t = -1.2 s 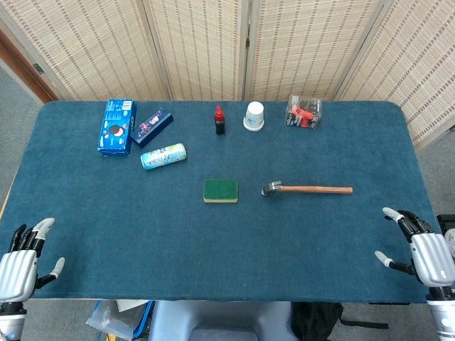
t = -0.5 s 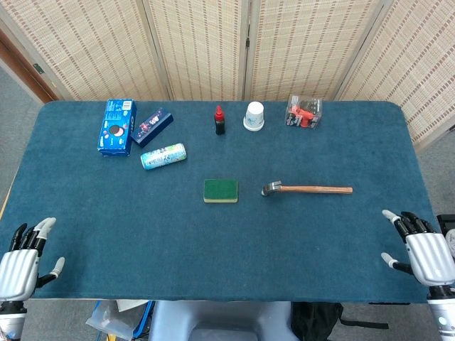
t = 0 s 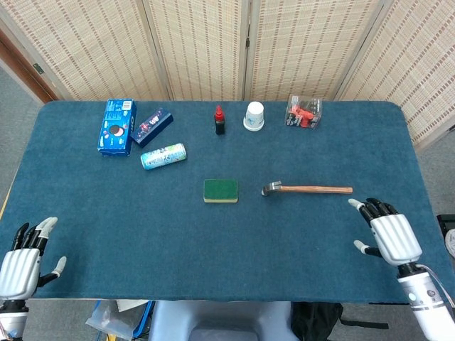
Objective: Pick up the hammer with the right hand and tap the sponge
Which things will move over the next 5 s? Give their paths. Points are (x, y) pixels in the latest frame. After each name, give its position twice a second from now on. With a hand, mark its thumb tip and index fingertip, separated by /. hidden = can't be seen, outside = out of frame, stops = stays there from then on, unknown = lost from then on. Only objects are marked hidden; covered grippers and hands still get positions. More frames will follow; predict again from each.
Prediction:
claw hammer with wooden handle: (306, 189) (306, 189) (306, 189) (306, 189) (306, 189) (306, 189) (306, 189) (316, 191) (320, 193) (306, 193) (284, 191)
left robot hand: (65, 258)/(56, 219) (55, 262)/(45, 224) (51, 264)/(41, 225) (49, 264)/(38, 226) (49, 264)/(37, 226) (47, 266)/(35, 228) (45, 267)/(33, 230) (44, 270)/(32, 232) stops
right robot hand: (355, 242)/(350, 201) (313, 215)/(306, 181) (293, 200)/(287, 176) (288, 199)/(282, 180) (286, 195)/(281, 182) (285, 194)/(281, 183) (285, 193)/(281, 184) (290, 194)/(286, 185) (292, 196)/(288, 187) (279, 196)/(275, 186) (259, 193)/(255, 183)

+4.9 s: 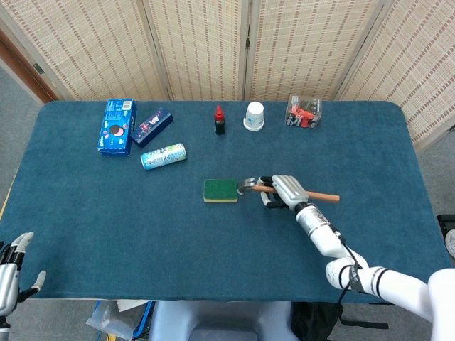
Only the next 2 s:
claw hammer with wooden handle: (288, 192) (269, 189) (269, 189) (284, 184) (290, 187)
left robot hand: (44, 272)/(33, 234) (36, 276)/(23, 238) (38, 276)/(26, 238) (42, 275)/(31, 237) (44, 275)/(32, 237)
right robot hand: (262, 193)/(258, 183) (245, 190)/(240, 180) (245, 188)/(241, 179) (259, 182)/(255, 172) (268, 185)/(267, 157)

